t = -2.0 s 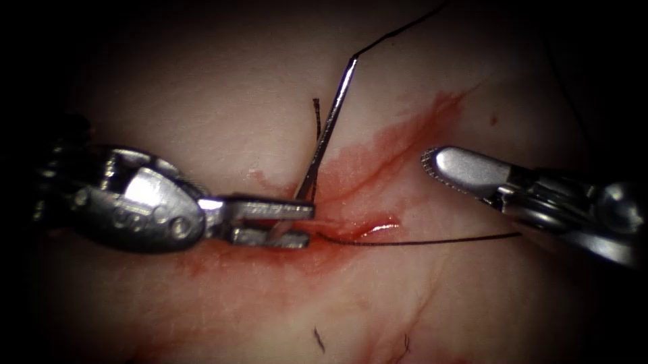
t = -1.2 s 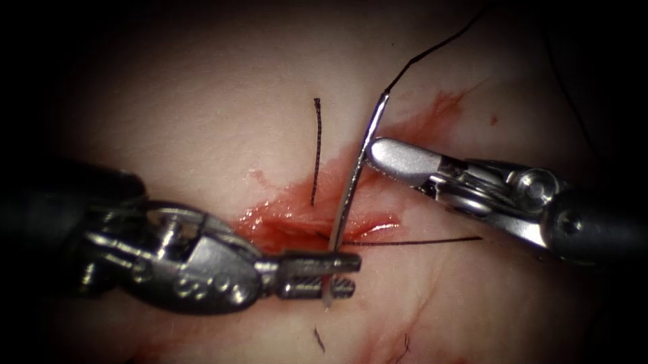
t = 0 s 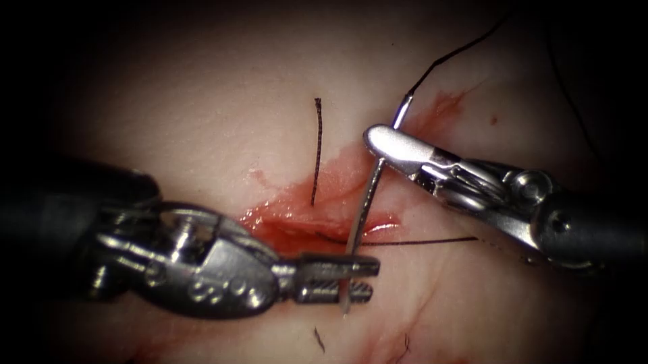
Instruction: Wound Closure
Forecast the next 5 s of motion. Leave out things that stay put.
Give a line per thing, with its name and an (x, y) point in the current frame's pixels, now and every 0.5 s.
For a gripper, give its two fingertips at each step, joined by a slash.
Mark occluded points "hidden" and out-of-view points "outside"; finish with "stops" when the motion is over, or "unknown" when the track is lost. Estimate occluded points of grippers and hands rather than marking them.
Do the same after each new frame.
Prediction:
curved suture needle: (370, 201) (374, 201) (378, 201) (392, 193) (420, 174) (435, 164) (433, 170) (435, 178) (429, 169) (422, 156) (393, 125)
black suture thread: (446, 174) (449, 177) (453, 180) (457, 185) (459, 193) (461, 197) (458, 201) (458, 204) (454, 203) (449, 201) (456, 194)
left gripper: (379, 266)/(372, 293) (338, 255)/(333, 277) (297, 245)/(295, 261) (282, 236)/(281, 248) (305, 228)/(304, 238) (317, 225)/(316, 233) (303, 226)/(302, 233) (311, 210)/(308, 216) (301, 218)/(296, 223) (284, 234)/(279, 239) (286, 240)/(280, 245)
right gripper: (368, 134)/(366, 142) (386, 136)/(383, 133) (404, 138)/(401, 124) (432, 131)/(430, 110) (475, 113)/(476, 87) (498, 102)/(501, 73) (500, 105)/(504, 74) (504, 109)/(504, 76) (494, 99)/(494, 66) (481, 85)/(481, 53) (436, 61)/(436, 33)

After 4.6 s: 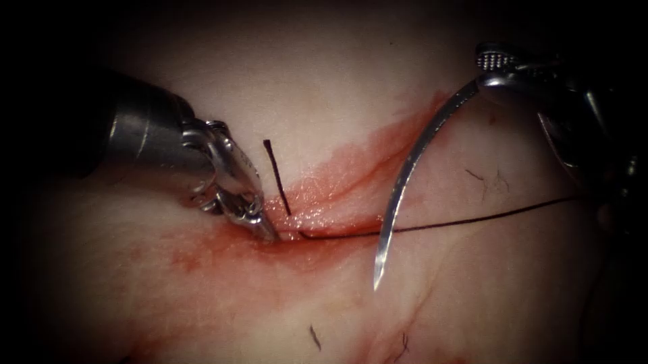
curved suture needle: (420, 154) (386, 118) (362, 107) (345, 132) (328, 133) (316, 144) (328, 165) (319, 161) (311, 158) (311, 156) (309, 150)
black suture thread: (448, 200) (458, 193) (467, 188) (465, 187) (461, 188) (456, 191) (456, 191) (451, 189) (446, 187) stops
left gripper: (280, 238)/(275, 242) (287, 241)/(282, 246) (294, 242)/(288, 248) stops
right gripper: (479, 82)/(479, 51) (425, 56)/(425, 29) (385, 57)/(382, 31) (358, 92)/(353, 65) (341, 88)/(337, 60) (327, 101)/(324, 75) (325, 119)/(320, 93) (312, 109)/(308, 85) (300, 99)/(296, 77) (296, 97)/(293, 77) (290, 86)/(287, 67)

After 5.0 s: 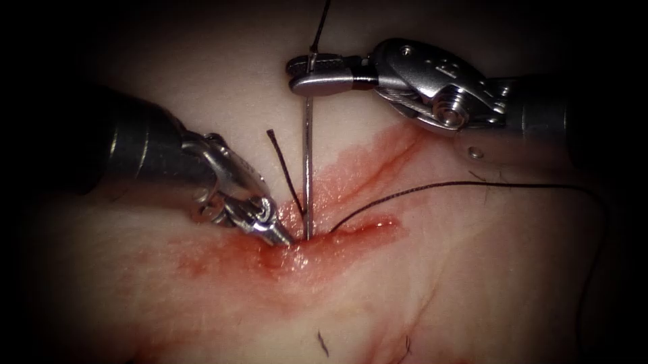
right gripper: (290, 86)/(287, 67) (287, 84)/(284, 66) (286, 83)/(282, 66) (285, 87)/(282, 70) (287, 90)/(285, 73) (288, 92)/(286, 78) (289, 96)/(287, 84) (290, 97)/(288, 88) (293, 93)/(292, 85) (296, 88)/(295, 81) (299, 85)/(298, 78)

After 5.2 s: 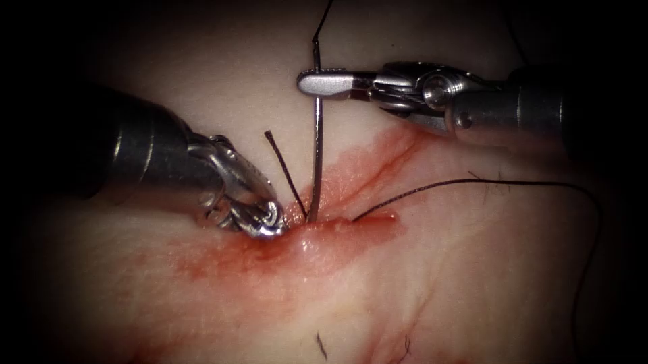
curved suture needle: (318, 142) (319, 140) (326, 140) (324, 145) (322, 150) (324, 156) (319, 158) stops
black suture thread: (452, 182) (452, 180) (454, 176) (452, 173) stops
left gripper: (295, 239)/(289, 246) (295, 238)/(289, 245) (295, 236)/(289, 243) (293, 234)/(287, 242) (292, 233)/(286, 240) (292, 233)/(286, 240) (293, 231)/(286, 239) (293, 226)/(286, 236) (293, 223)/(286, 233) stops
right gripper: (299, 85)/(298, 78) (300, 81)/(299, 75) (308, 81)/(309, 78) (306, 88)/(307, 90) (305, 96)/(306, 102) (308, 106)/(309, 114) (303, 110)/(304, 119) (301, 114)/(302, 124) (301, 118)/(303, 129) stops

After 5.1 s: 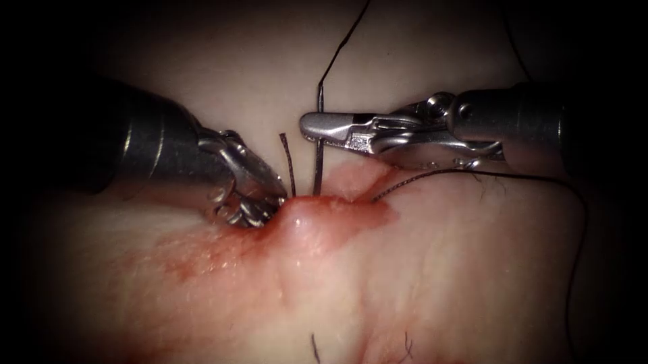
right gripper: (300, 122)/(302, 134) (300, 124)/(302, 138) (301, 126)/(302, 141) (301, 129)/(302, 144) (301, 130)/(302, 147) (302, 132)/(302, 149) (302, 135)/(303, 152) (303, 138)/(303, 155) (304, 140)/(304, 158) stops

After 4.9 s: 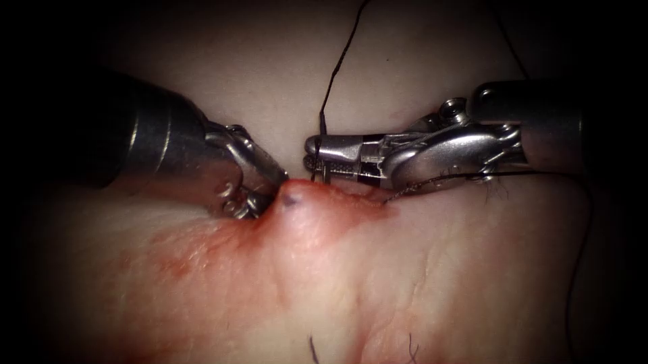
curved suture needle: (322, 171) (311, 173) (302, 169) (299, 158) (310, 183) (316, 186) (320, 186) (317, 195) (321, 215) (334, 237) (331, 206)
black suture thread: (454, 176) (451, 175) (448, 168) (443, 159) (437, 150) (439, 148) (441, 147) (439, 147) (438, 148) (445, 142) (451, 126)
left gripper: (297, 208)/(289, 218) (295, 208)/(287, 218) (288, 205)/(280, 216) (280, 209)/(273, 218) (294, 208)/(284, 221) (309, 212)/(297, 242) (312, 226)/(303, 265) (336, 237)/(332, 268) (354, 247)/(353, 272) (356, 229)/(358, 248) (349, 198)/(351, 213)
right gripper: (305, 144)/(305, 162) (297, 142)/(296, 162) (280, 137)/(277, 157) (276, 110)/(272, 126) (277, 96)/(269, 104) (286, 101)/(280, 94) (315, 95)/(307, 84) (337, 97)/(328, 85) (372, 90)/(360, 74) (399, 117)/(394, 98) (408, 160)/(407, 152)

